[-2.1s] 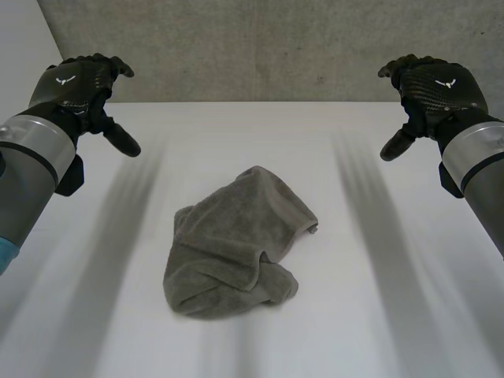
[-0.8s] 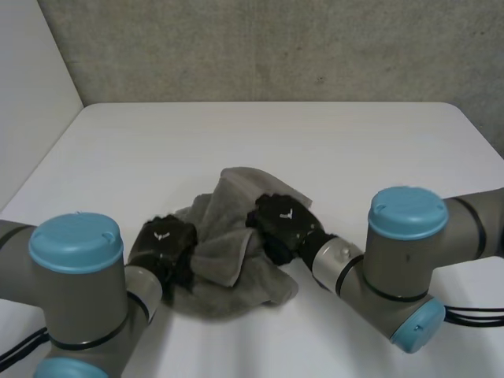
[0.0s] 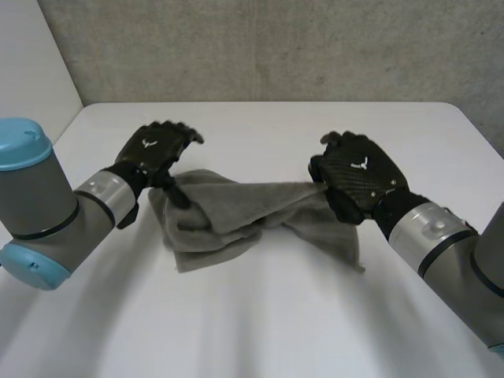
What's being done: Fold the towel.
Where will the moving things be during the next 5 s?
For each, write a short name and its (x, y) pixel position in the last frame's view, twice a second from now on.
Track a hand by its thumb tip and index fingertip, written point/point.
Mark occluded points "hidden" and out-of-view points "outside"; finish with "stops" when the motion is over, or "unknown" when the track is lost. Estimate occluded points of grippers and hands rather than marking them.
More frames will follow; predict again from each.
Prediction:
gray towel: (246, 217) (246, 222) (247, 216) (263, 189) (279, 181) (277, 215) (274, 248) (271, 261) (259, 254) (239, 242) (223, 234)
left robot hand: (186, 205)/(201, 141) (209, 257)/(228, 182) (207, 265)/(225, 201) (185, 169)/(189, 140) (182, 118)/(198, 90) (194, 194)/(219, 149) (206, 270)/(240, 208) (213, 291)/(241, 248) (183, 255)/(198, 235) (129, 213)/(140, 196) (98, 203)/(112, 166)
right robot hand: (327, 191)/(316, 180) (335, 209)/(324, 198) (348, 193)/(340, 183) (357, 131)/(347, 119) (360, 76)/(345, 55) (360, 140)/(340, 99) (360, 205)/(335, 144) (364, 239)/(338, 170) (366, 246)/(340, 178) (352, 256)/(324, 189) (343, 262)/(313, 195)

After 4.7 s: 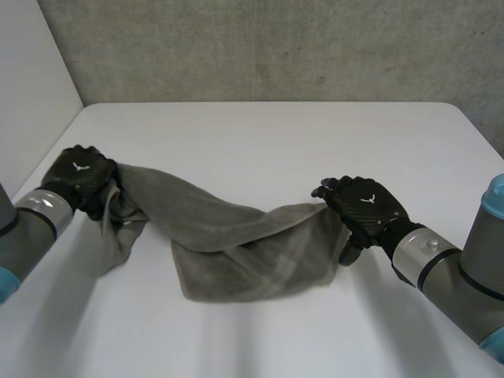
gray towel: (231, 237) (218, 232) (205, 230) (197, 230) (196, 230) (216, 227) (232, 225) (232, 204) (236, 209) (246, 183) (232, 224)
left robot hand: (107, 198)/(118, 181) (92, 206)/(107, 155) (127, 224)/(147, 159) (187, 249)/(203, 184) (205, 252)/(213, 205) (191, 217)/(190, 177) (172, 200)/(173, 172) (163, 160)/(180, 136) (178, 150)/(195, 127) (201, 148)/(222, 126) (184, 220)/(206, 159)
right robot hand: (343, 262)/(313, 195) (343, 262)/(313, 195) (332, 247)/(304, 180) (304, 231)/(278, 173) (289, 207)/(278, 191) (315, 177)/(308, 169) (329, 164)/(322, 155) (350, 120)/(344, 111) (335, 103)/(326, 93) (328, 65)/(317, 55) (342, 155)/(333, 149)

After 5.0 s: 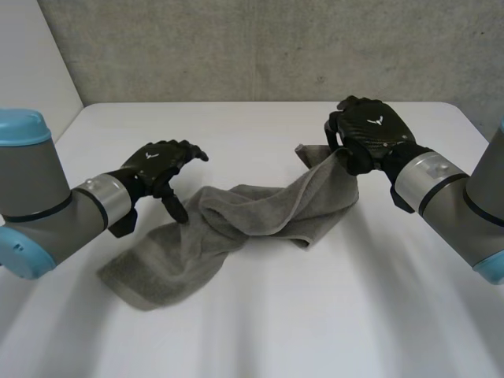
gray towel: (232, 224) (226, 233) (228, 234) (226, 229) (217, 224) (213, 226) (216, 229) (217, 236) (219, 238) (219, 238) (223, 231)
left robot hand: (184, 220)/(206, 159) (179, 286)/(206, 215) (176, 303)/(202, 236) (174, 271)/(190, 233) (166, 235)/(175, 219) (147, 222)/(158, 207) (129, 217)/(142, 202) (128, 230)/(140, 216) stops
right robot hand: (342, 155)/(333, 149) (369, 229)/(341, 160) (366, 238)/(337, 168) (363, 246)/(333, 178) (345, 247)/(313, 182) (292, 247)/(268, 216) (328, 199)/(313, 185) (341, 247)/(303, 206) (291, 272)/(279, 254) (287, 266)/(277, 252) (332, 227)/(321, 213)

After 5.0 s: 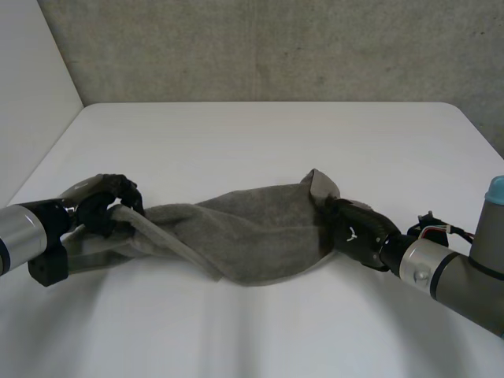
gray towel: (223, 231) (245, 182) (268, 134) (268, 160) (242, 223) (231, 227) (228, 226) (227, 226) (229, 224) (227, 216) (225, 158)
left robot hand: (129, 228)/(143, 215) (129, 178)/(143, 163) (130, 127)/(143, 110) (146, 157)/(161, 141) (142, 215)/(156, 203) (129, 225)/(146, 180) (146, 275)/(167, 202) (171, 323)/(192, 257) (170, 280)/(182, 255) (145, 222)/(153, 200) (94, 117)/(102, 99)
right robot hand: (332, 227)/(321, 213) (362, 165)/(350, 148) (392, 104)/(379, 82) (395, 124)/(383, 107) (377, 185)/(366, 176) (374, 192)/(363, 184) (372, 200)/(362, 191) (370, 207)/(360, 198) (371, 208)/(361, 200) (373, 185)/(362, 176) (386, 95)/(375, 86)

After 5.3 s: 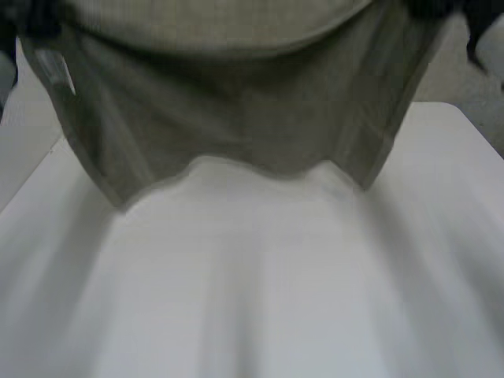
gray towel: (235, 83) (244, 135) (252, 186) (260, 189) (266, 160) (264, 183) (262, 205) (260, 217) (260, 220) (260, 220) (280, 224)
left robot hand: (51, 30)/(58, 12) (73, 88)/(80, 73) (95, 145)/(102, 135) (108, 162)/(114, 152) (115, 151)/(121, 139) (118, 162)/(126, 151) (122, 173)/(130, 162) (128, 182)/(140, 153) (135, 189)/(153, 129) (130, 232)/(149, 166) (131, 252)/(148, 186)
right robot hand: (412, 6)/(398, 0) (406, 67)/(394, 60) (400, 128)/(391, 119) (398, 146)/(390, 137) (398, 136)/(391, 128) (397, 149)/(389, 141) (396, 162)/(388, 154) (402, 166)/(390, 136) (413, 163)/(394, 95) (409, 247)/(385, 198) (443, 246)/(429, 226)

